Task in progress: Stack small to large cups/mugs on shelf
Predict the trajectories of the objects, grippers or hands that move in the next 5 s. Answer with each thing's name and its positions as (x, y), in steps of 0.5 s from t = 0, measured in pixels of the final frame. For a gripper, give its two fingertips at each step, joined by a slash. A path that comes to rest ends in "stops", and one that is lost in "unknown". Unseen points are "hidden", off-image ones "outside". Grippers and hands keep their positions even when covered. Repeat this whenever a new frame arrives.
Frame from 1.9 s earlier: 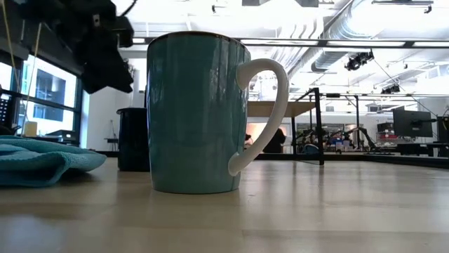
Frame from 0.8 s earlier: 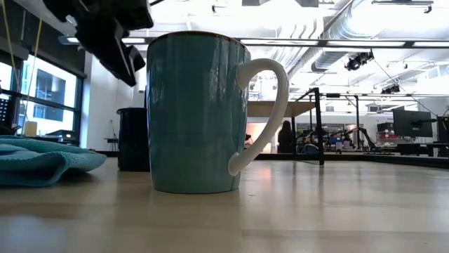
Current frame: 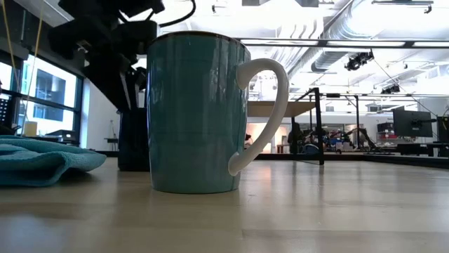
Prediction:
small dark mug: (143, 139) (150, 140) hidden (165, 140) stops
robot's left gripper: (137, 117)/(130, 114) (149, 114)/(148, 112) (179, 96)/(180, 95) (177, 112)/(177, 110) (179, 111)/(180, 110) (178, 111)/(178, 109) (177, 111)/(177, 109) (175, 117)/(175, 107) (170, 115)/(169, 104) (168, 102)/(164, 92) (167, 105)/(165, 104)

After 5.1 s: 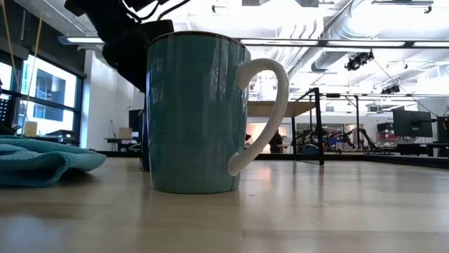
robot's left gripper: (168, 105)/(166, 104) (167, 109)/(167, 108) (166, 116)/(168, 113) (165, 121)/(167, 118) (165, 121)/(166, 119) (165, 120)/(166, 120) (161, 122)/(162, 122) (163, 122)/(166, 121) (164, 122)/(173, 117) (161, 123)/(168, 116) (159, 111)/(162, 103)

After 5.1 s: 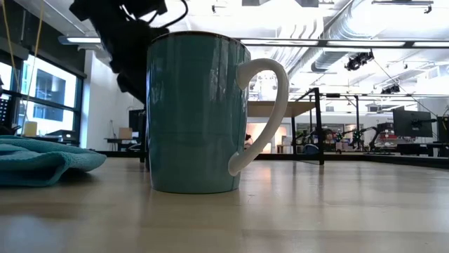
robot's left gripper: (156, 107)/(157, 100) (156, 101)/(145, 102) (159, 123)/(146, 128) (165, 127)/(154, 131) (163, 128)/(156, 131) (163, 135)/(152, 140) (168, 133)/(160, 137) (171, 130)/(165, 132) (171, 130)/(165, 133) (164, 133)/(161, 134) (165, 133)/(161, 133)

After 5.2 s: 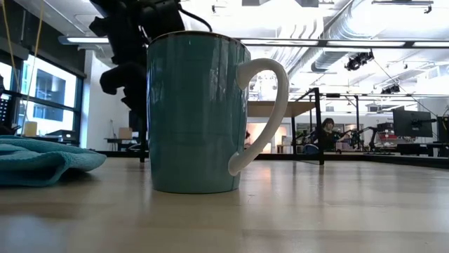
robot's left gripper: (168, 132)/(163, 133) (172, 131)/(167, 131) (170, 134)/(166, 134) (169, 134)/(168, 134) (168, 134)/(170, 134) (161, 134)/(164, 134) (162, 133)/(166, 132) (156, 133)/(159, 130) (150, 112)/(144, 111) (169, 99)/(160, 102) (172, 109)/(162, 113)

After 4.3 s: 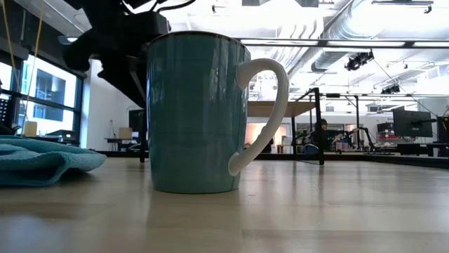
robot's left gripper: (158, 105)/(149, 107) (170, 105)/(160, 109) (178, 111)/(168, 116) (177, 118)/(167, 123) (173, 119)/(171, 120) (191, 99)/(191, 99) (203, 64)/(203, 64) (211, 54)/(211, 54) (209, 52)/(209, 52) (208, 55)/(208, 55) (212, 52)/(212, 52)

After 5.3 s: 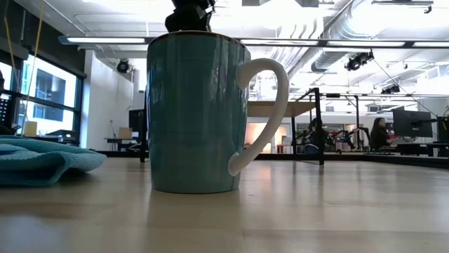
robot's left gripper: (213, 51)/(213, 51) (214, 51)/(214, 51) (213, 47)/(213, 47) (215, 42)/(215, 42) (220, 23)/(220, 23) (222, 46)/(222, 46) (224, 53)/(224, 53) (222, 55)/(222, 55) (220, 64)/(220, 64) (220, 64)/(220, 64) (221, 68)/(221, 68)

